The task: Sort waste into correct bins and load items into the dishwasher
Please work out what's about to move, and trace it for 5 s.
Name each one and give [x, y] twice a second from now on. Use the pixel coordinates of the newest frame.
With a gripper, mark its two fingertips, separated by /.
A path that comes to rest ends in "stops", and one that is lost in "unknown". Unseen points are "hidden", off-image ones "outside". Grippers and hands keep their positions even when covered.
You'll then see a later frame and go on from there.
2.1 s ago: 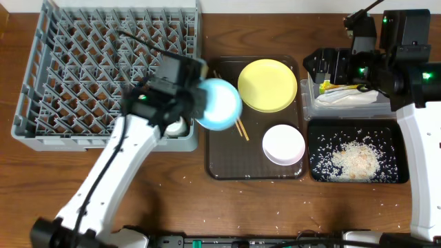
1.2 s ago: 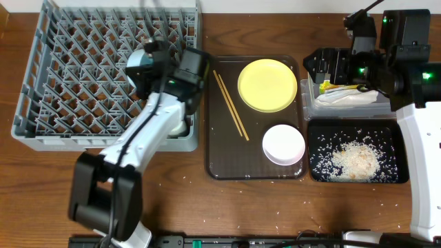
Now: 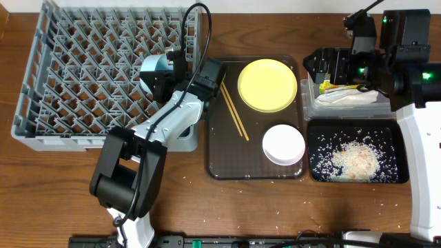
light blue bowl: [156, 73] [166, 75] [172, 83] [176, 89] stops
pale pink bowl: [283, 145] [283, 145] [283, 145] [283, 145] [283, 145] [284, 145] [285, 145] [286, 146] [285, 134] [276, 114] [231, 68]
robot's left gripper: [141, 74]/[141, 74] [147, 78]/[149, 78] [159, 82]/[172, 83] [181, 86]/[205, 85] [225, 116]/[247, 113] [261, 133]/[283, 133] [266, 138]/[284, 137] [267, 144]/[279, 142] [270, 141]/[271, 141] [273, 128]/[274, 128] [202, 65]/[203, 64]
robot's right gripper: [305, 62]/[339, 62] [305, 62]/[339, 62] [305, 62]/[339, 62] [305, 62]/[339, 62] [307, 54]/[342, 55] [423, 44]/outside [428, 45]/outside stops

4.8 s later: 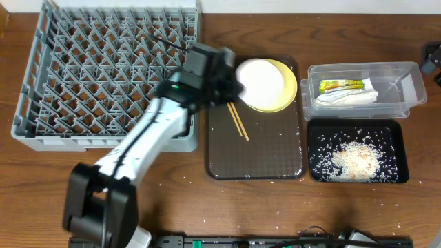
pale pink bowl: [260, 83] [188, 44] [165, 33] [155, 29] [154, 28] [153, 28] [154, 28] [155, 29] stops
robot's left gripper: [240, 87]/[241, 87] [160, 46]/[161, 46] [135, 36]/[136, 35] [127, 35]/[128, 35] [141, 32]/[142, 32] [140, 39]/[141, 39] [144, 41]/[157, 42] [112, 1]/outside [123, 32]/[147, 22] [128, 32]/[148, 23] [136, 46]/[153, 38]

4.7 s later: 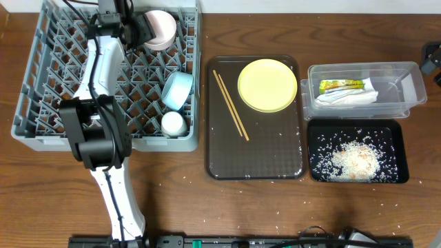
pale pink bowl: [156, 30] [158, 30] [159, 31] [160, 24] [159, 18] [156, 32] [164, 38] [174, 41] [182, 41] [218, 55] [230, 63]
robot's left gripper: [133, 38]/[150, 29] [138, 47]/[154, 39] [147, 41]/[148, 41] [129, 28]/[130, 28] [143, 24]/[144, 23] [140, 35]/[141, 34] [154, 42]/[155, 42] [156, 47]/[165, 48] [170, 52]/[189, 56] [205, 48]/[232, 51] [207, 47]/[233, 49]

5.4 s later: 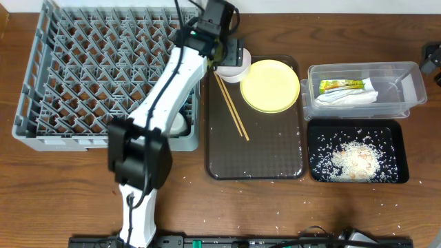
pale pink bowl: [232, 65] [232, 65] [232, 65] [235, 67] [238, 69] [233, 52] [224, 28] [152, 19] [157, 26] [166, 36] [172, 47]
robot's left gripper: [210, 53]/[236, 54] [202, 61]/[224, 53] [213, 72]/[227, 66] [217, 76]/[230, 70] [222, 77]/[224, 76] [224, 72]/[224, 72] [176, 12]/[177, 12] [139, 14]/[140, 14] [141, 34]/[142, 35] [148, 37]/[148, 37] [156, 41]/[160, 43]

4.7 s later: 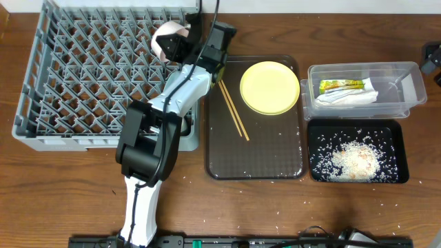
pale pink bowl: [170, 41] [173, 51] [176, 58] stops
yellow plate: [269, 88] [269, 88] [269, 88] [269, 88] [269, 88] [271, 88] [276, 87] [280, 86] [269, 78] [217, 41] [150, 51]
robot's left gripper: [156, 39]/[157, 40] [156, 42]/[164, 46] [170, 43]/[183, 52] [174, 34]/[198, 43] [228, 77]/[254, 76] [238, 94]/[259, 90] [248, 92]/[255, 90] [251, 91]/[251, 91] [248, 75]/[249, 75] [173, 43]/[174, 42] [102, 59]/[103, 59]

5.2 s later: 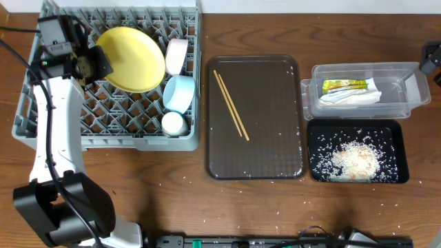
yellow plate: [131, 59] [136, 77] [136, 77] [136, 77] [136, 76] [136, 69] [136, 70] [136, 70] [136, 70] [137, 69] [140, 66]
robot's left gripper: [97, 67]/[98, 67] [89, 73]/[90, 73] [82, 81]/[104, 72] [103, 97]/[121, 82] [111, 89]/[118, 83] [111, 85]/[112, 84] [87, 74]/[88, 73] [106, 93]/[125, 83] [121, 100]/[136, 87] [117, 98]/[132, 85] [125, 94]/[126, 93]

